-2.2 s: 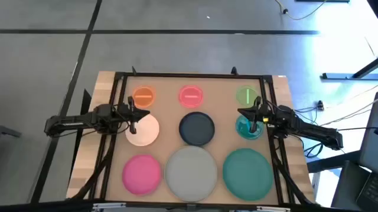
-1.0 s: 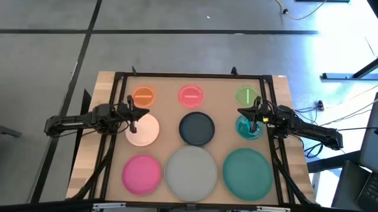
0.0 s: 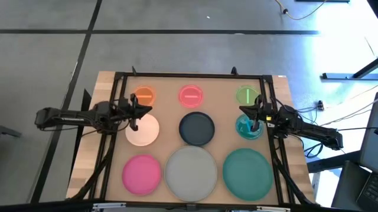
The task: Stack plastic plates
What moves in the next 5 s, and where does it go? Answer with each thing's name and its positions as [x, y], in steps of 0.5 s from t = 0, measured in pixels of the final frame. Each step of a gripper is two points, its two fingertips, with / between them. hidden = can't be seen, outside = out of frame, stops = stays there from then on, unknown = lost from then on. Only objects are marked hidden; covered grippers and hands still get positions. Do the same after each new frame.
large teal plate: [247, 174] [247, 174] [247, 174] [247, 174] [247, 174] [247, 174] [247, 174] [248, 175] [244, 177] [241, 182] [232, 185]
robot's left gripper: [153, 108]/[153, 108] [178, 111]/[178, 111] [209, 130]/[209, 130] [230, 154]/[230, 154] [238, 156]/[239, 158] [230, 155]/[233, 160] [227, 157]/[230, 161] [226, 157]/[228, 162] [229, 157]/[229, 157] [232, 158]/[232, 158] [225, 161]/[225, 161]

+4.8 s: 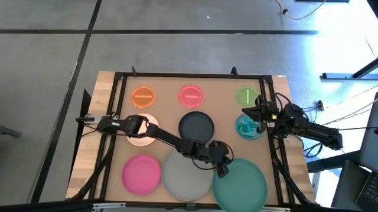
large teal plate: [240, 185] [220, 184] [200, 172] [195, 173] [190, 173] [187, 174] stops
robot's left gripper: [230, 161]/[230, 161] [212, 156]/[212, 156] [192, 147]/[192, 148] [179, 149]/[179, 149] [176, 150]/[177, 150] [173, 148]/[175, 153] [189, 138]/[192, 143] [190, 115]/[195, 119] [180, 113]/[185, 116] [181, 119]/[186, 123] [184, 122]/[185, 123]

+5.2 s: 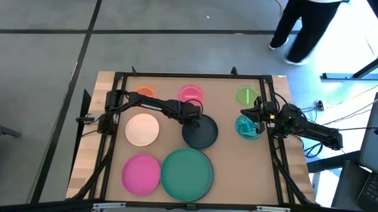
large teal plate: [186, 175] [186, 175] [186, 175] [186, 175] [186, 175] [186, 175] [186, 175] [186, 175] [186, 174] [187, 171] [191, 157]
large gray plate: [188, 175] [188, 175] [188, 175] [188, 175] [188, 175] [188, 175] [188, 175] [188, 175] [188, 175] [188, 174] [192, 160]
dark navy plate: [200, 131] [205, 128] [203, 144] [194, 163] [185, 172] [184, 171] [184, 171] [184, 171] [186, 169] [189, 165] [193, 151]
robot's left gripper: [187, 121]/[188, 121] [194, 116]/[195, 116] [196, 120]/[196, 120] [186, 148]/[187, 148] [178, 156]/[178, 156] [178, 151]/[179, 154] [191, 162]/[193, 166] [186, 173]/[186, 173] [188, 174]/[188, 174] [191, 166]/[191, 166] [194, 153]/[194, 153]

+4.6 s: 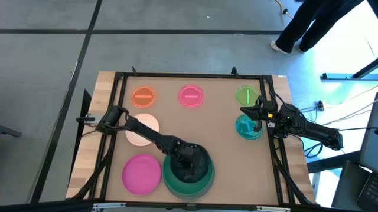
large teal plate: [188, 168] [192, 154] [193, 152] stops
large gray plate: [188, 172] [193, 157] [195, 151] stops
dark navy plate: [190, 163] [194, 148] stops
robot's left gripper: [191, 164]/[191, 164] [195, 149]/[195, 149] [197, 148]/[197, 148] [198, 149]/[198, 150] [199, 143]/[199, 145] [204, 137]/[204, 139] [180, 141]/[182, 146] [155, 154]/[158, 159] [137, 152]/[141, 156] [130, 157]/[134, 161] [133, 157]/[136, 160]

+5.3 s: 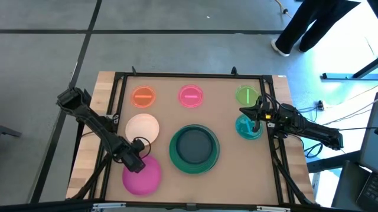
magenta plate: [142, 175] [148, 177] [153, 180] [158, 184] [181, 166] [193, 142] [194, 144] [193, 145] stops
robot's left gripper: [136, 158]/[139, 162] [139, 162]/[139, 162] [144, 165]/[144, 166] [150, 168]/[150, 168] [168, 154]/[168, 154] [177, 134]/[178, 135] [180, 137]/[181, 137] [178, 137]/[179, 138] [177, 137]/[181, 140] [170, 135]/[173, 139] [154, 140]/[158, 144]

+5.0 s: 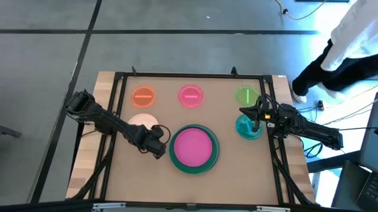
pale pink plate: [142, 130] [143, 130] [145, 131] [154, 128] [183, 133] [193, 142] [193, 144] stops
robot's left gripper: [154, 140]/[158, 144] [153, 142]/[155, 146] [154, 145]/[155, 145] [163, 142]/[163, 142] [188, 148]/[188, 148] [194, 157]/[194, 158] [193, 156]/[193, 159] [193, 154]/[194, 159] [189, 151]/[190, 155] [191, 131]/[191, 135] [193, 130]/[193, 135]
robot's right gripper: [240, 109]/[240, 109] [240, 109]/[240, 109] [240, 109]/[240, 109] [240, 109]/[240, 109] [240, 109]/[240, 109] [240, 109]/[240, 109] [240, 109]/[240, 109] [240, 109]/[240, 109] [238, 113]/[238, 113] [234, 115]/[234, 115] [233, 122]/[233, 122]

